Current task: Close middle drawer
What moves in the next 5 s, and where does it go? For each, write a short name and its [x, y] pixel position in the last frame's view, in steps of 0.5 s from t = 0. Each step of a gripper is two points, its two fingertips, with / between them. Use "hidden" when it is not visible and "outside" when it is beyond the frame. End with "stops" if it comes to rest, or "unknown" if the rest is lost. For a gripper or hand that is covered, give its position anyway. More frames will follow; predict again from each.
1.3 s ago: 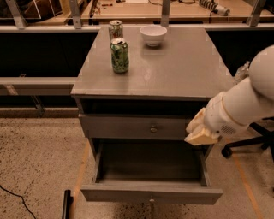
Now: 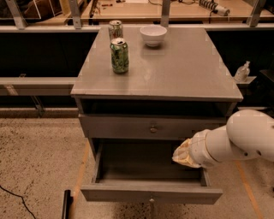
robot gripper: [174, 154]/[173, 159] [175, 156]/[174, 160] [176, 158]/[175, 162] [178, 161]/[177, 165] [181, 169]/[179, 173] [181, 177]/[179, 181] [181, 183]/[179, 187] [181, 188]/[179, 192] [179, 192]/[177, 195] [176, 197]/[174, 200] [173, 198]/[171, 201]

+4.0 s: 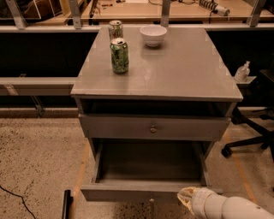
gray wooden drawer with knob: [152, 173] [152, 173] [152, 173] [151, 172] [151, 167] [151, 161] [151, 160] [151, 159] [151, 157] [151, 154] [151, 152]
robot gripper: [179, 192]/[177, 195] [176, 197]/[174, 200] [173, 198]/[171, 201] [171, 197]/[168, 199] [168, 191]/[167, 193] [168, 181]/[167, 183] [168, 178]/[166, 180] [168, 177]/[166, 180] [168, 174]/[166, 177] [168, 171]/[166, 174] [168, 167]/[166, 170]

